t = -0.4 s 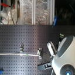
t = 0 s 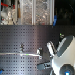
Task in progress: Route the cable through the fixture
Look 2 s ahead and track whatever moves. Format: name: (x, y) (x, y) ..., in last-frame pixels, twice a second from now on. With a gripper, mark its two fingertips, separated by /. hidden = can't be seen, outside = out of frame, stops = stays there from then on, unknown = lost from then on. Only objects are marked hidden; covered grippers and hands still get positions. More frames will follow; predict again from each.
white cable with green marker: (22, 54) (22, 53) (20, 53) (20, 53) (19, 53)
robot's right gripper: (51, 54)/(51, 54) (49, 53)/(49, 52) (44, 53)/(44, 52) (39, 53)/(39, 52) (38, 53)/(38, 53)

